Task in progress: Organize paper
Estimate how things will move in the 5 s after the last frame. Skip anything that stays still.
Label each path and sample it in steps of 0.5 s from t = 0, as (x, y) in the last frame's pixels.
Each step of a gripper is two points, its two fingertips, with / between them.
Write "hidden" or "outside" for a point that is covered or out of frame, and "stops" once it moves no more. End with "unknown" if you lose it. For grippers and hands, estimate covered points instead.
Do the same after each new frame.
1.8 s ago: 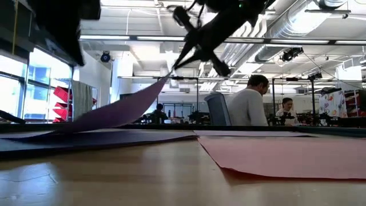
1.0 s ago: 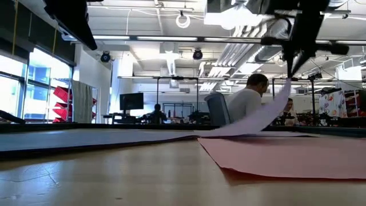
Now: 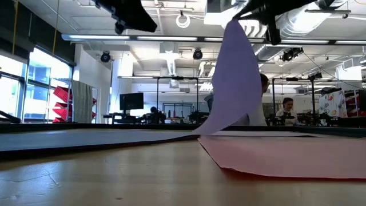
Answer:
purple paper sheet: (234, 92) (245, 98) (250, 101) (239, 92) (228, 84) (213, 88) (206, 94) (205, 95) (202, 89) (213, 84) (243, 100)
robot's left gripper: (156, 29)/(157, 27) (186, 22)/(185, 15) (200, 40)/(195, 42) (206, 32)/(202, 37) (202, 41)/(199, 42) (185, 58)/(185, 58) (184, 59)/(184, 59) (183, 61)/(183, 61) (182, 62)/(182, 62) (187, 42)/(187, 42) (196, 81)/(196, 81)
robot's right gripper: (231, 20)/(231, 20) (232, 11)/(232, 11) (223, 34)/(223, 34) (208, 29)/(208, 29) (194, 17)/(194, 17) (192, 19)/(193, 22) (253, 32)/(259, 43) (274, 111)/(287, 121) (261, 135)/(269, 140) (278, 76)/(278, 76) (277, 67)/(277, 67)

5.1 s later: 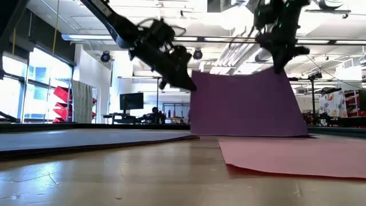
purple paper sheet: (246, 106) (249, 110) (259, 113) (276, 119) (287, 125) (289, 130) (289, 131) (289, 131) (289, 131) (274, 134) (274, 134)
robot's left gripper: (196, 89)/(196, 89) (202, 80)/(202, 80) (198, 94)/(198, 94) (200, 88)/(200, 88) (197, 111)/(197, 111) (187, 123)/(187, 123) (187, 124)/(187, 124) (189, 124)/(189, 124) (197, 110)/(197, 110) (198, 112)/(198, 112) (191, 120)/(191, 120)
robot's right gripper: (277, 74)/(277, 74) (279, 80)/(279, 80) (288, 82)/(288, 82) (289, 77)/(289, 77) (306, 101)/(306, 101) (298, 111)/(298, 111) (304, 115)/(304, 115) (303, 117)/(303, 117) (299, 116)/(306, 118) (299, 113)/(306, 112) (308, 125)/(308, 125)

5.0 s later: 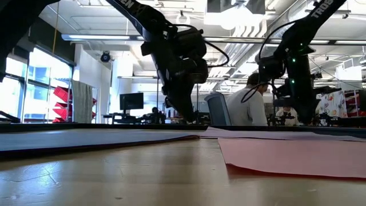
purple paper sheet: (274, 134) (274, 135) (272, 135) (269, 135) (269, 135) (270, 135) (267, 134) (262, 133) stops
pink paper sheet: (300, 156) (300, 156) (300, 157) (297, 163) (297, 163) (297, 163) (297, 163) (297, 163) (297, 163) (295, 163) (304, 162)
robot's left gripper: (191, 120)/(191, 120) (193, 130)/(193, 130) (192, 131)/(192, 131) (193, 130)/(193, 130) (193, 131)/(193, 131) (191, 112)/(191, 112) (174, 92)/(174, 92) (162, 80)/(162, 80) (146, 60)/(146, 60) (111, 66)/(111, 66) (107, 70)/(107, 70)
robot's right gripper: (308, 125)/(308, 125) (312, 133)/(312, 133) (308, 135)/(308, 135) (303, 135)/(303, 135) (274, 107)/(274, 107) (275, 139)/(275, 139) (281, 143)/(281, 143) (280, 141)/(280, 141) (261, 91)/(261, 91) (353, 120)/(353, 120) outside

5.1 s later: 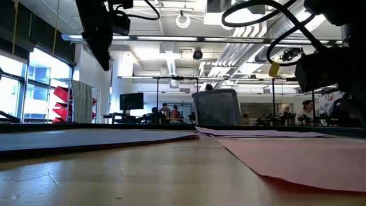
robot's left gripper: (107, 70)/(107, 70) (108, 70)/(108, 70) (108, 70)/(108, 70) (112, 69)/(112, 69) (115, 68)/(115, 68) (115, 68)/(115, 68) (116, 59)/(116, 59) (67, 55)/(67, 55) (83, 86)/(83, 86) (29, 129)/(29, 129) (8, 142)/(8, 142)
robot's right gripper: outside outside outside (264, 113)/(264, 113) (249, 138)/(249, 138) (246, 140)/(246, 140) (239, 121)/(239, 121) (209, 90)/(210, 92) (185, 89)/(196, 103) (176, 129)/(187, 134) (152, 109)/(165, 121)

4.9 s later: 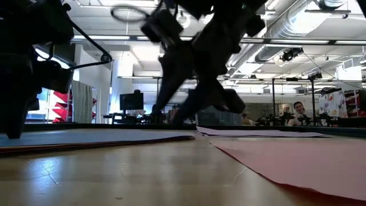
blue paper sheet: (82, 137) (75, 137) (70, 130) (64, 123) (72, 131) (79, 137) (79, 137) (71, 136) (69, 136) (77, 138) (87, 135)
stack of multicolored paper: (82, 142) (77, 141) (78, 141) (78, 141) (79, 141) (80, 141) (80, 141) (80, 141) (81, 142) (85, 143) (97, 145)
robot's left gripper: (8, 142)/(8, 142) outside outside outside outside outside (1, 138)/(1, 138) (4, 137)/(4, 137) (6, 137)/(6, 137) (40, 141)/(40, 141) (57, 151)/(57, 151)
robot's right gripper: (156, 116)/(170, 127) (159, 115)/(169, 123) (162, 134)/(173, 141) (139, 115)/(151, 127) (142, 118)/(166, 137) (136, 108)/(159, 127) (149, 120)/(172, 135) (138, 110)/(160, 129) (126, 97)/(147, 119) (142, 116)/(158, 128) (148, 128)/(170, 141)

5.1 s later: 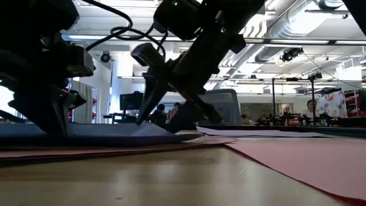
blue paper sheet: (89, 134) (89, 129) (87, 111) (89, 57) (133, 60) (129, 102) (125, 112) (123, 117) (114, 127) (113, 130) (112, 132)
robot's left gripper: (58, 151)/(58, 151) (58, 151)/(58, 151) (72, 102)/(72, 102) outside outside outside (106, 45)/(106, 45) (105, 112)/(105, 112) (92, 138)/(92, 138) stops
robot's right gripper: (138, 127)/(159, 141) (137, 130)/(145, 136) (145, 122)/(145, 122) (153, 78)/(153, 78) (165, 73)/(165, 73) (160, 110)/(160, 110) (157, 119)/(157, 119) (159, 121)/(160, 122) (154, 119)/(162, 123) (160, 107)/(167, 111) (166, 136)/(167, 137)

